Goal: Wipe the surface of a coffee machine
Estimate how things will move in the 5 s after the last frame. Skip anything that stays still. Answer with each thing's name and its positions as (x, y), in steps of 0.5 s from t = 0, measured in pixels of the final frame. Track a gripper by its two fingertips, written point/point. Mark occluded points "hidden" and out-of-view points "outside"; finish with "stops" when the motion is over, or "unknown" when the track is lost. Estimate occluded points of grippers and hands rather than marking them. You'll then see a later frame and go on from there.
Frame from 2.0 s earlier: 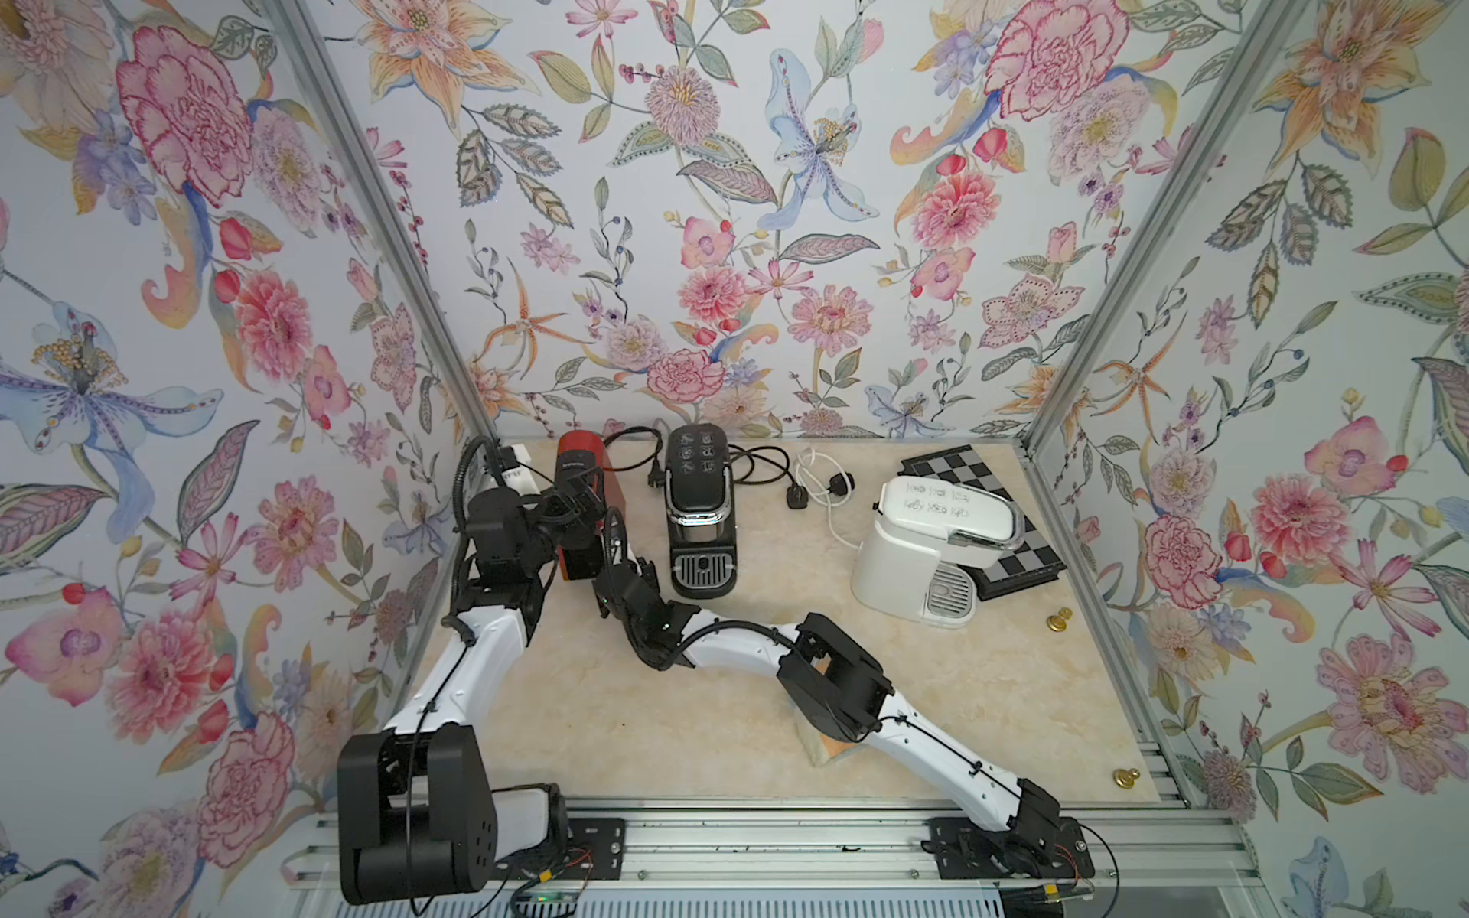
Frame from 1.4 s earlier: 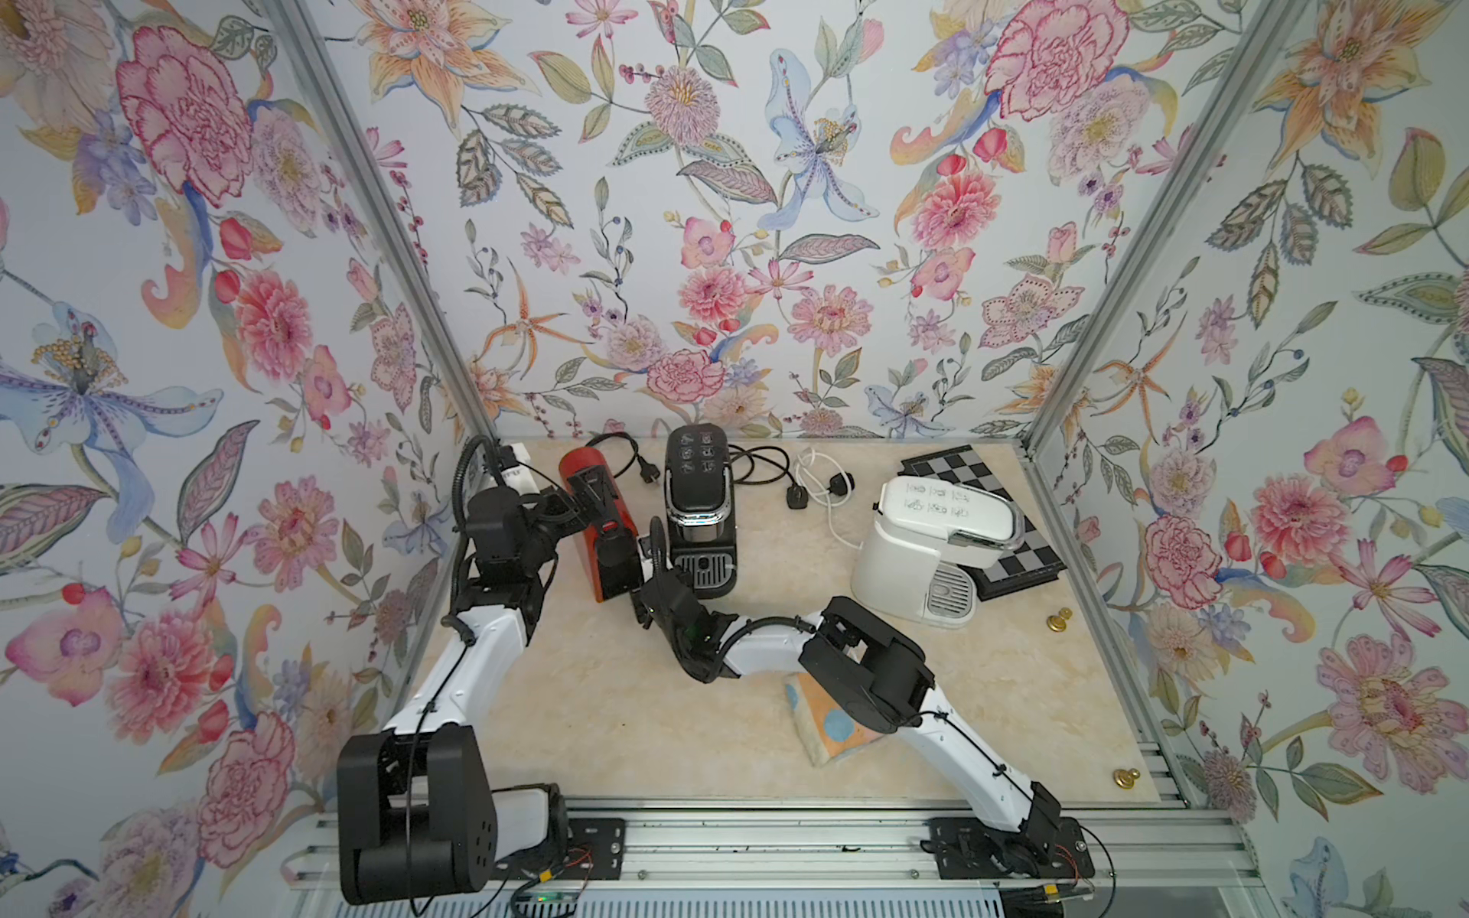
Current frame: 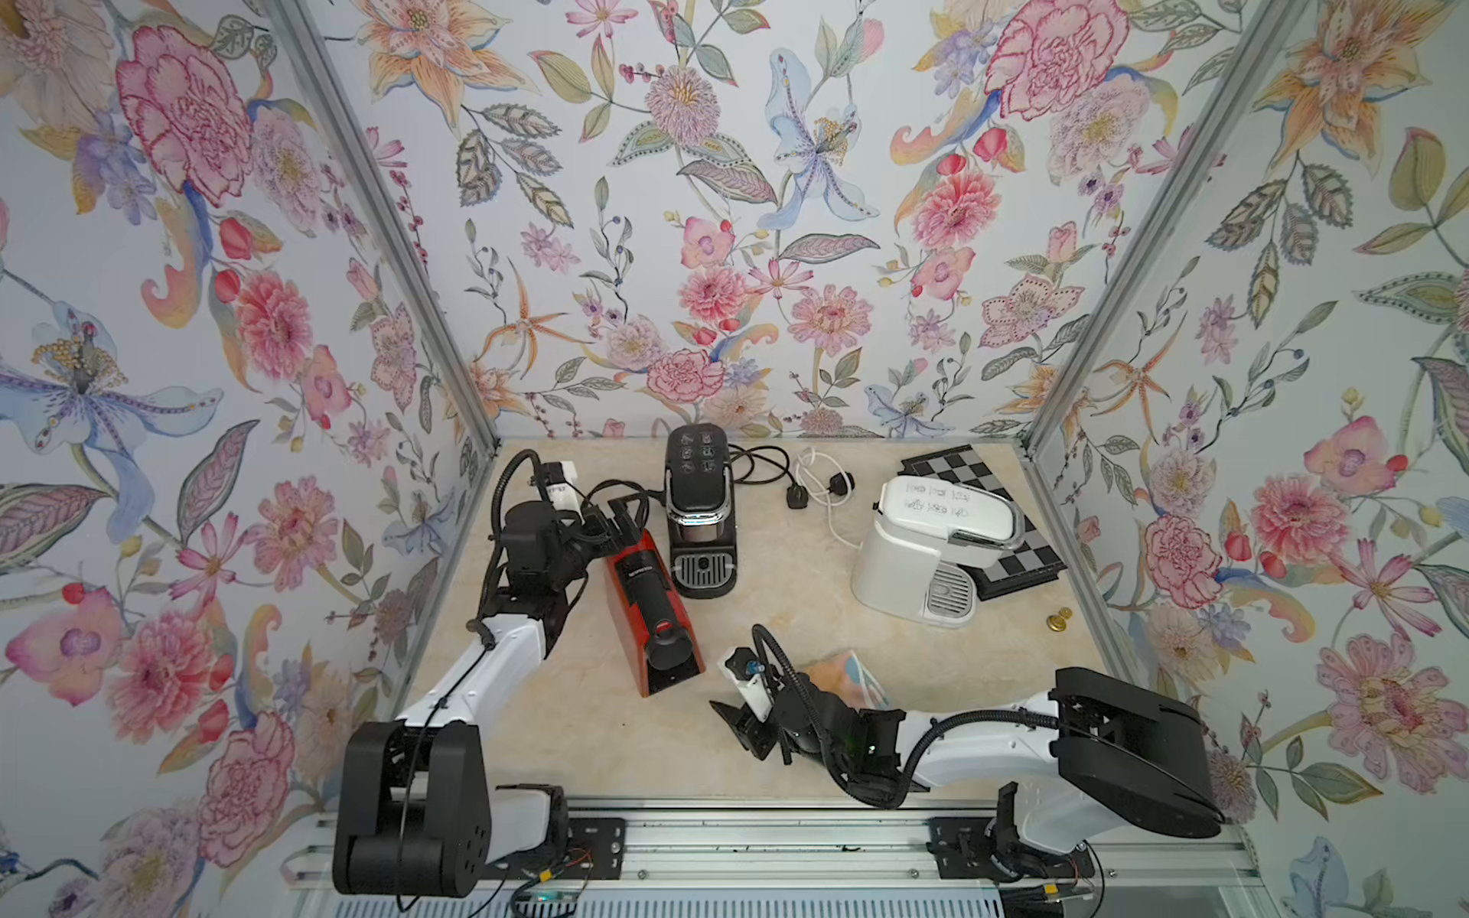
red coffee machine: (650, 608) (650, 608) (650, 608) (651, 608) (661, 618) (676, 647) (681, 663) stops
pastel multicoloured cloth: (835, 709) (835, 709) (835, 709) (835, 709) (835, 709) (835, 709) (835, 709) (835, 709) (834, 709) (831, 709) (795, 644)
robot's left gripper: (599, 507)/(643, 495) (617, 509)/(657, 497) (620, 514)/(659, 507) (621, 519)/(662, 517) (634, 533)/(676, 533) (650, 569)/(694, 573) (654, 590)/(697, 590) (632, 561)/(676, 558) (614, 551)/(658, 544) stops
robot's right gripper: (713, 703)/(735, 674) (698, 679)/(728, 633) (695, 652)/(710, 607) (672, 640)/(683, 604) (676, 642)/(689, 610) (693, 674)/(703, 638) (733, 670)/(767, 634) (799, 691)/(855, 669) (813, 724)/(857, 706) (819, 713)/(822, 711) (793, 645)/(795, 644)

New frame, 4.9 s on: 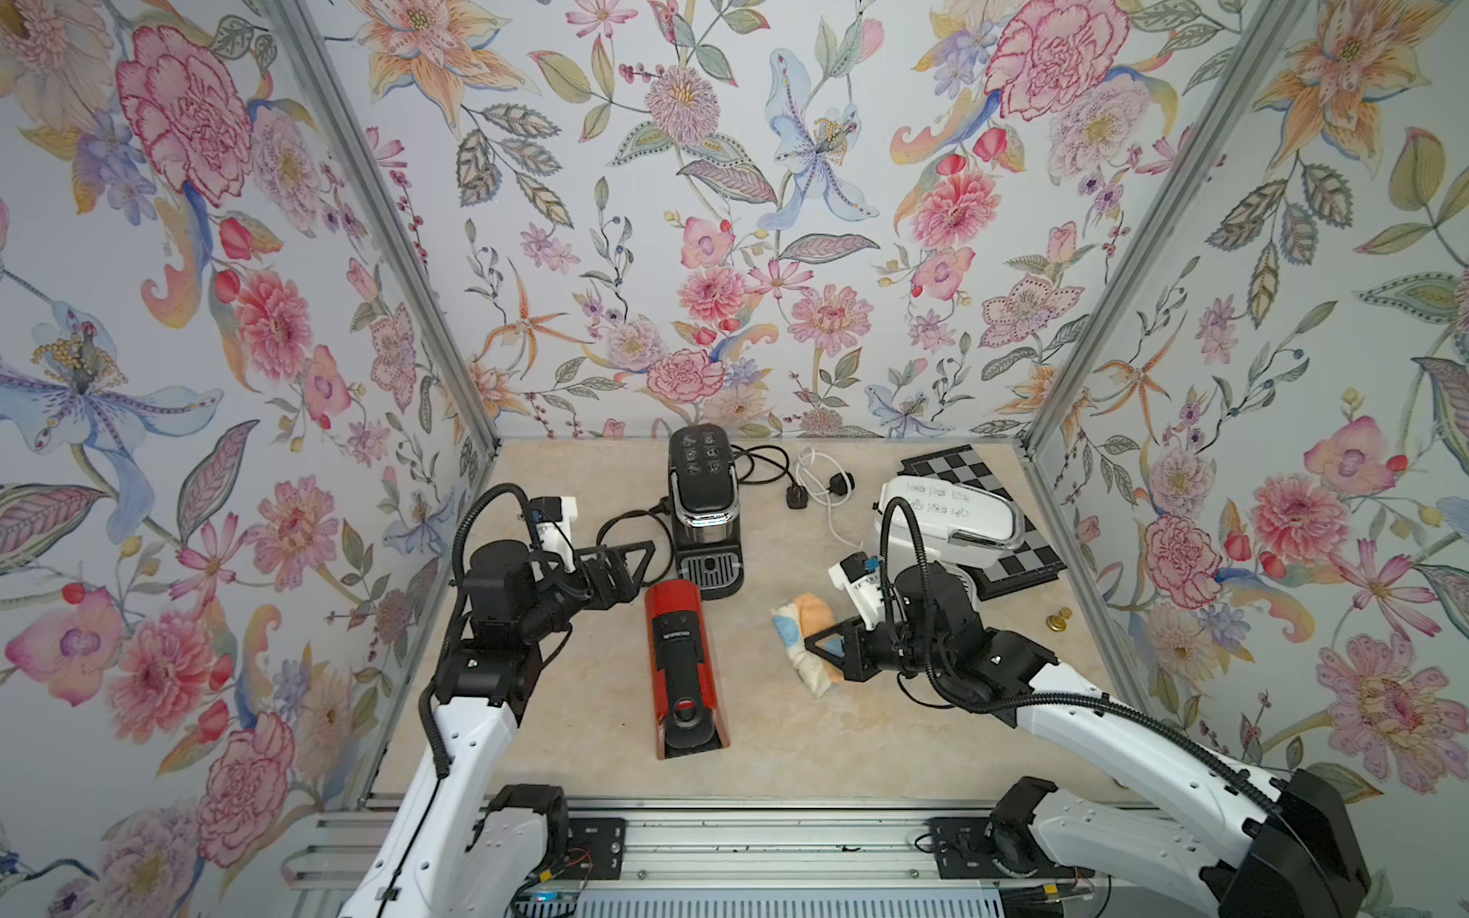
pastel multicoloured cloth: (808, 643) (741, 648) (731, 665) (736, 685) (730, 693) (732, 705) (721, 649) (712, 622) (702, 622) (695, 681) (682, 666)
robot's left gripper: (607, 548)/(651, 545) (607, 565)/(654, 560) (637, 578)/(685, 575) (642, 579)/(691, 574) (649, 582)/(698, 576) (650, 581)/(697, 573) (647, 579)/(694, 570) (645, 577)/(692, 568) (646, 570)/(691, 560) (645, 556)/(688, 545) (614, 542)/(663, 534)
robot's right gripper: (807, 644)/(810, 643) (739, 645)/(741, 643) (713, 666)/(715, 665) (724, 686)/(726, 685) (722, 699)/(724, 697) (726, 708)/(729, 707) (712, 648)/(714, 648) (703, 614)/(706, 613) (686, 612)/(689, 610) (691, 701)/(693, 697) (686, 682)/(688, 678)

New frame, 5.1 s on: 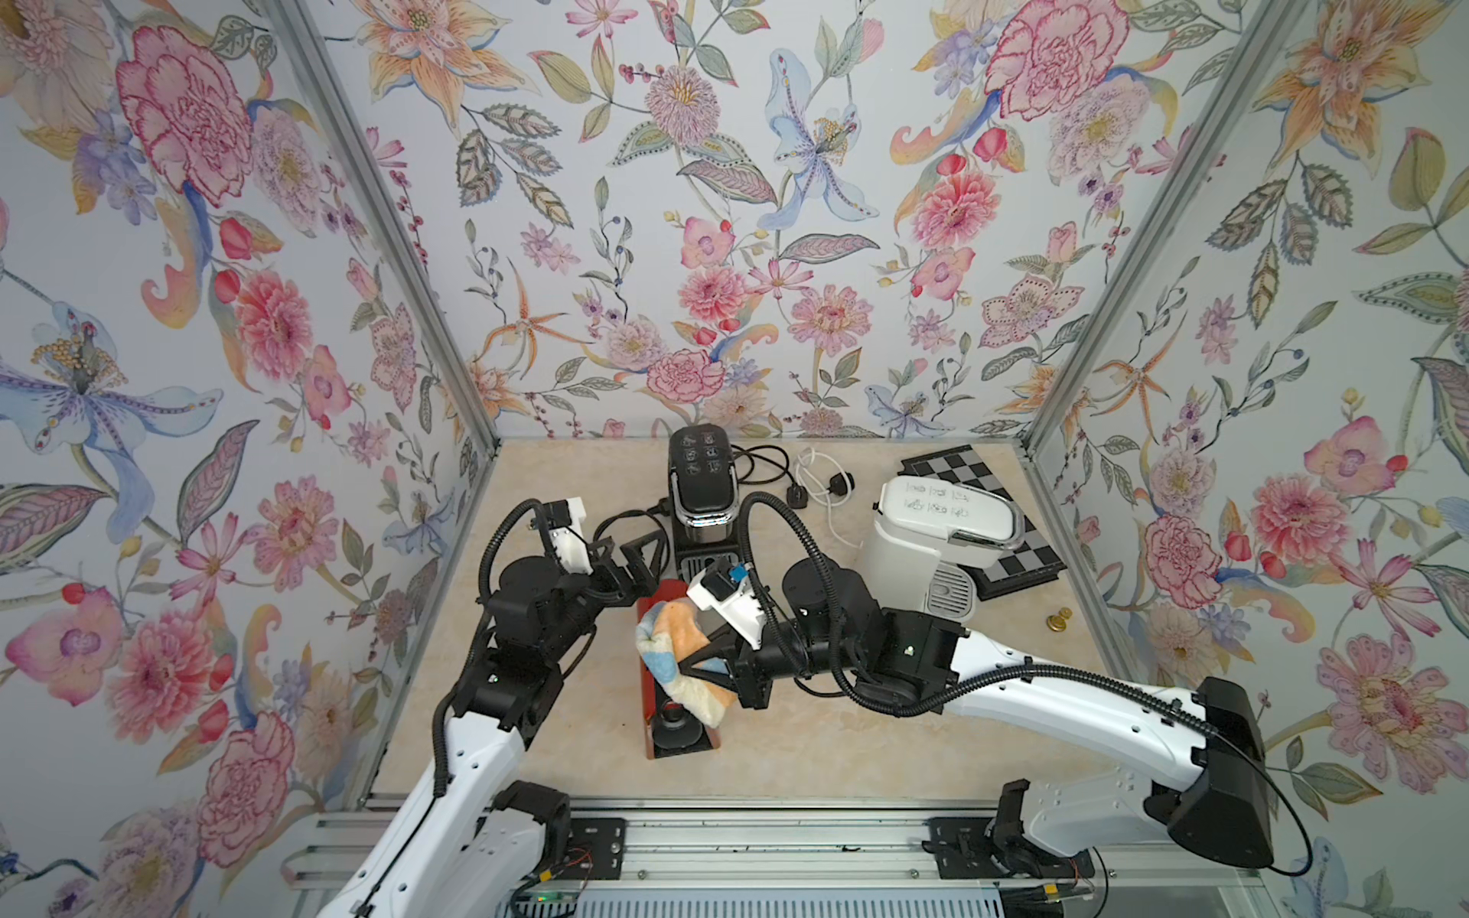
pastel multicoloured cloth: (679, 659) (686, 610) (693, 700) (693, 730) (693, 757) (682, 769) (668, 755) (664, 752) (663, 748) (670, 747) (675, 746)
robot's left gripper: (614, 540)/(662, 534) (633, 528)/(671, 537) (642, 546)/(681, 547) (651, 557)/(695, 559) (656, 566)/(703, 569) stops
robot's right gripper: (681, 667)/(683, 663) (680, 617)/(682, 613) (699, 719)/(701, 714) (696, 753)/(698, 747) (694, 775)/(696, 769) (680, 777)/(682, 773) (663, 749)/(664, 745) (658, 738)/(660, 735) (663, 736)/(664, 732) (669, 728)/(671, 724) (669, 725)/(670, 722)

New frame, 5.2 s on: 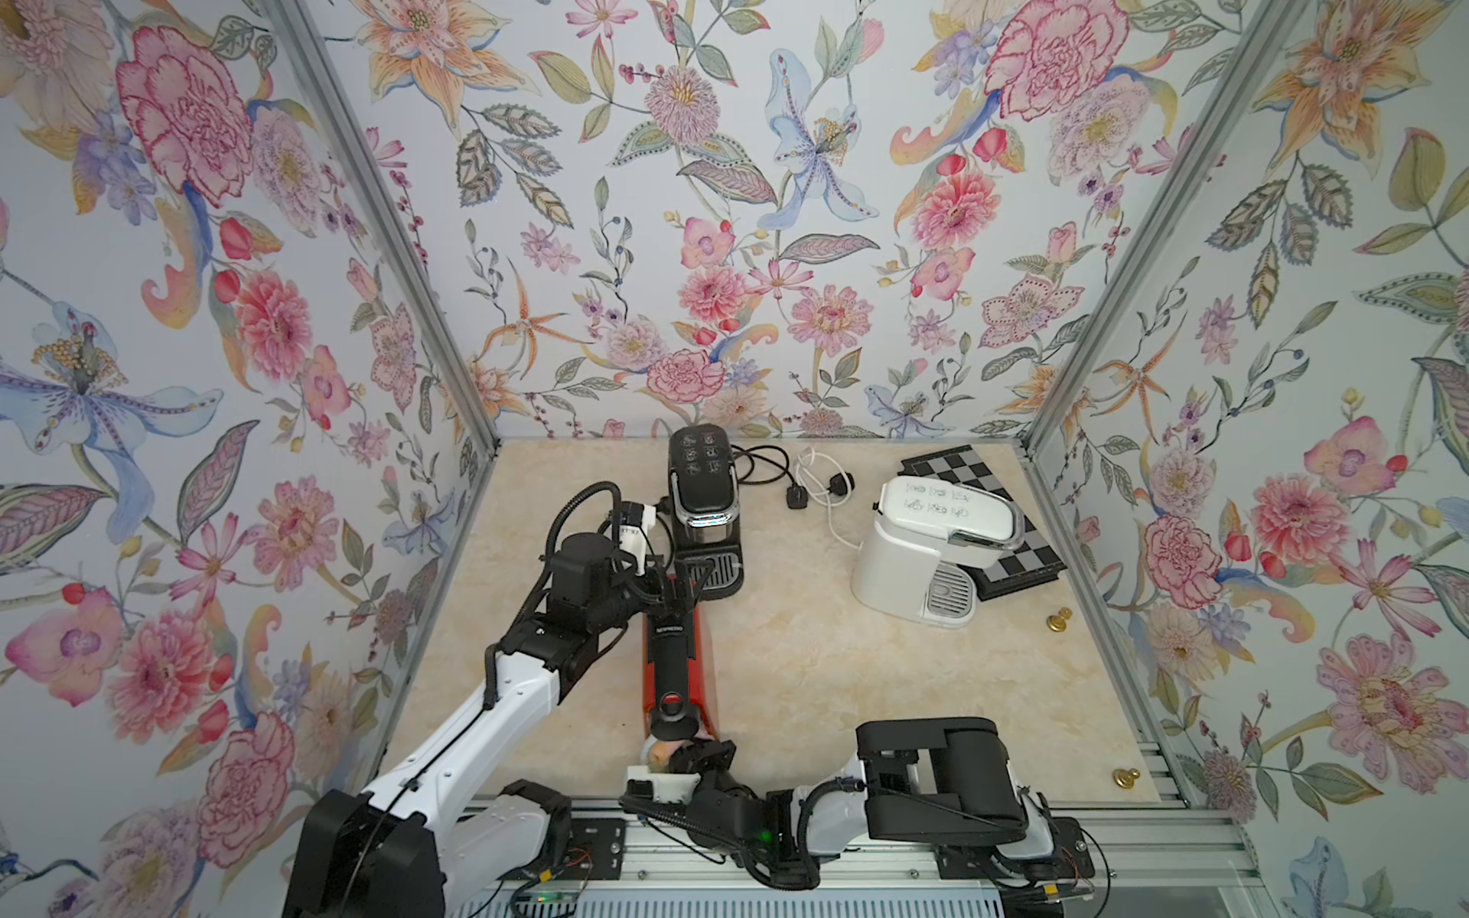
robot's right gripper: (671, 728)/(672, 724) (674, 721)/(675, 717) (671, 716)/(672, 713) (676, 719)/(677, 715) (674, 716)/(675, 713) (674, 716)/(674, 713) (674, 715)/(675, 712) (676, 727)/(677, 722) (690, 751)/(691, 746) (680, 744)/(681, 739) (674, 732)/(675, 727)

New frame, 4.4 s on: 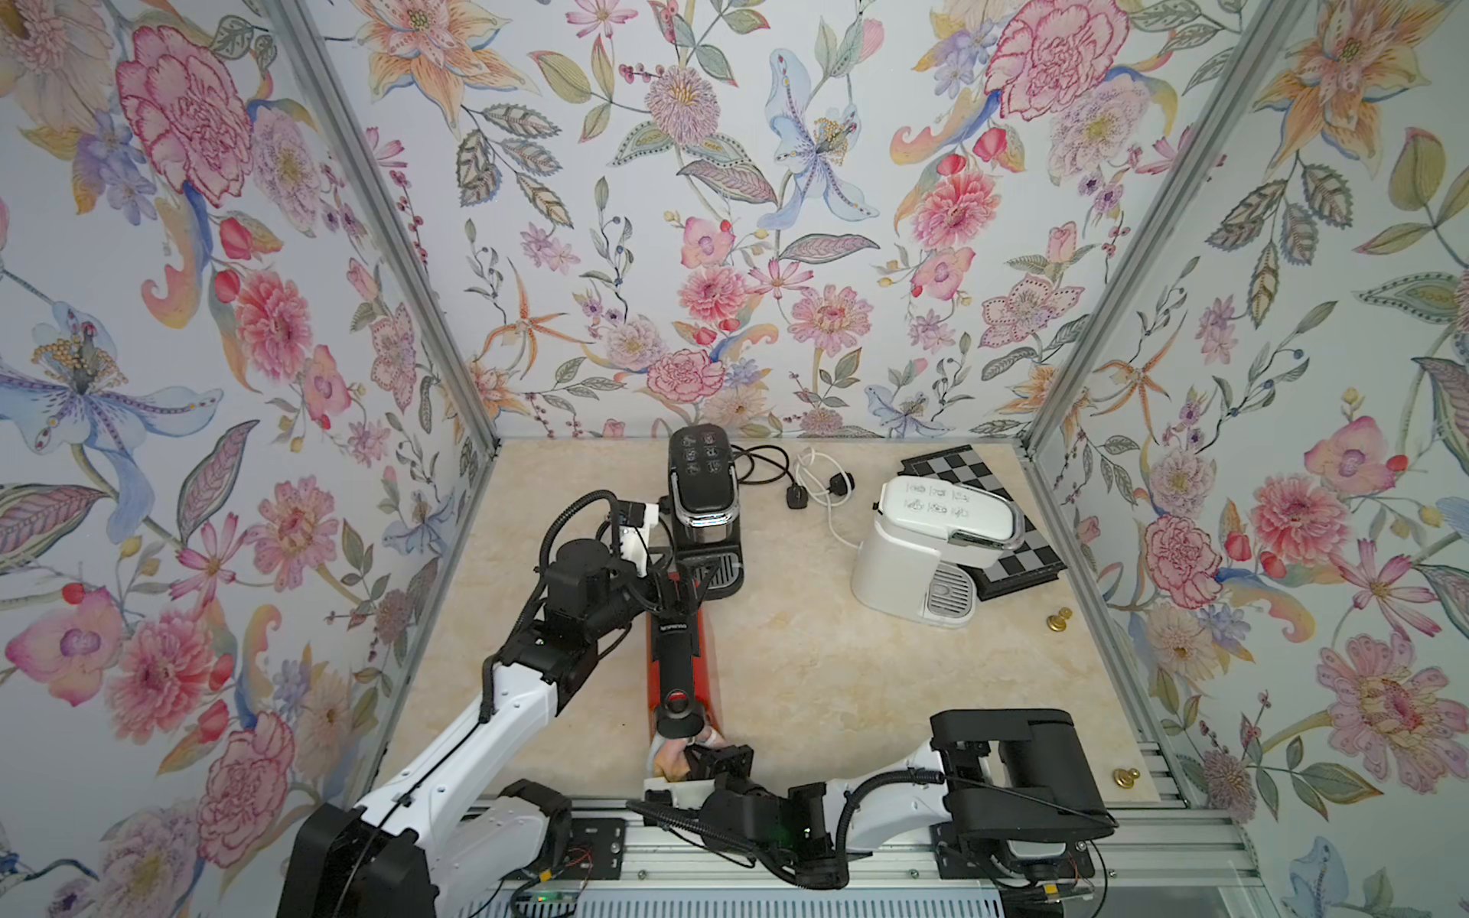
pastel multicoloured cloth: (684, 753) (681, 750) (687, 759) (724, 731) (775, 633) (789, 578) (781, 569) (773, 576) (728, 565) (651, 565) (632, 591)
robot's left gripper: (675, 552)/(719, 563) (677, 553)/(721, 565) (677, 555)/(722, 567) (681, 547)/(726, 559) (712, 533)/(754, 563) (730, 541)/(764, 576) (764, 539)/(787, 578) (775, 551)/(783, 569) (737, 538)/(744, 542) (618, 535)/(629, 535) (625, 571)/(635, 570)
robot's right gripper: (687, 751)/(687, 746) (674, 731)/(675, 727) (690, 756)/(691, 751) (735, 788)/(735, 781) (789, 606)/(791, 602) (794, 564)/(797, 561) (778, 561)/(779, 558) (761, 583)/(761, 579) (757, 613)/(763, 568) (716, 649)/(742, 604) (688, 650)/(726, 609)

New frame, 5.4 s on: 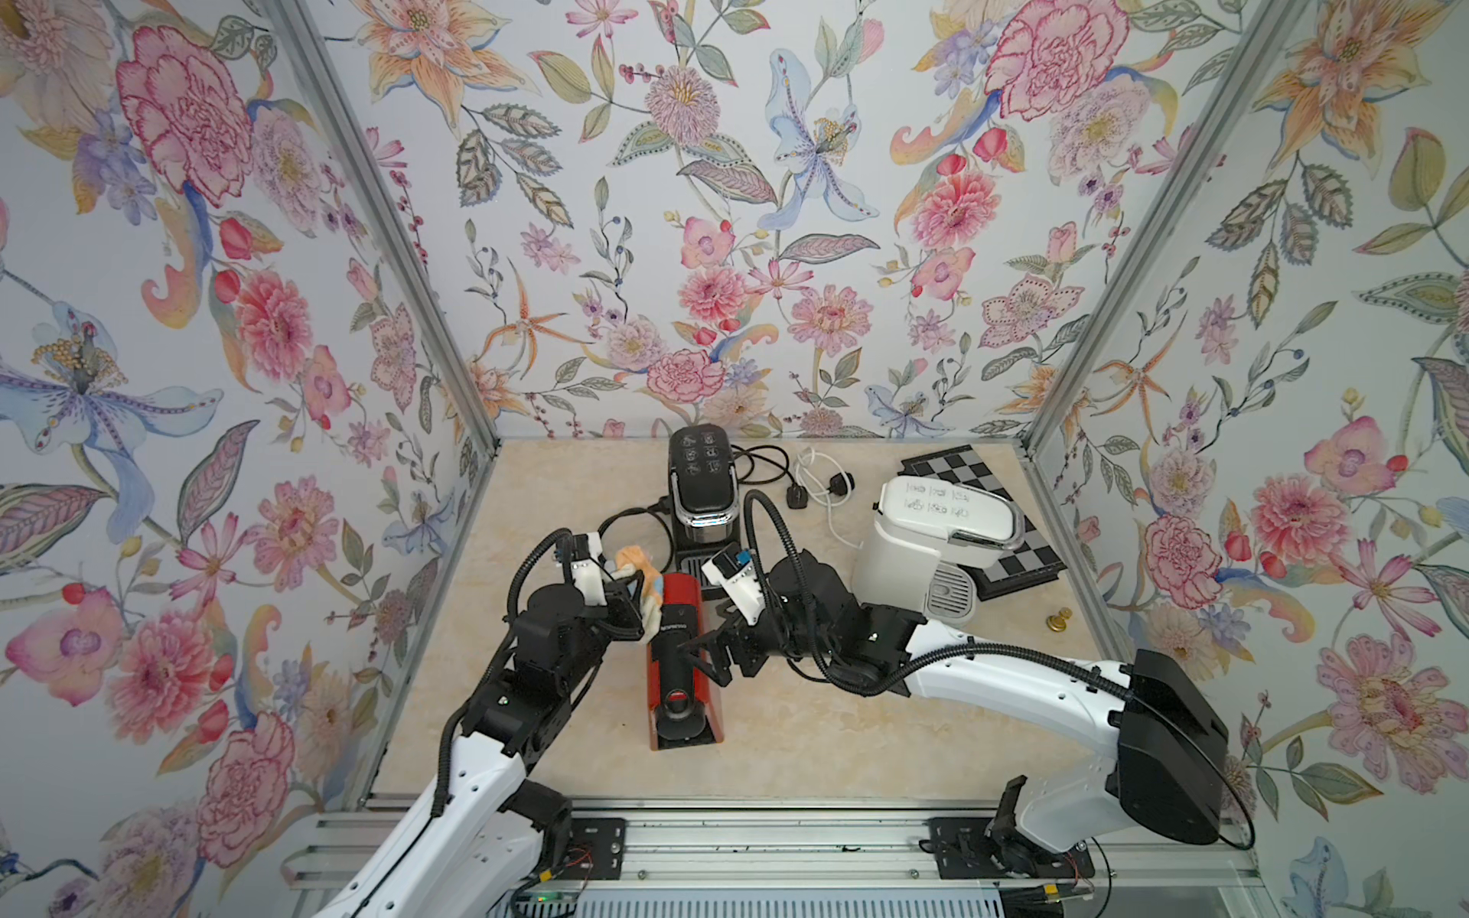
pastel multicoloured cloth: (638, 592) (624, 624) (626, 646) (627, 668) (631, 686) (636, 690) (645, 643) (641, 632) (633, 630) (627, 618) (629, 574)
robot's left gripper: (634, 575)/(643, 575) (628, 613)/(638, 611) (632, 633)/(640, 631) (632, 650)/(640, 648) (631, 686)/(640, 684) (639, 654)/(648, 652) (649, 615)/(657, 613) (640, 629)/(649, 626) (635, 650)/(644, 647) (628, 598)/(637, 595) (644, 545)/(652, 543)

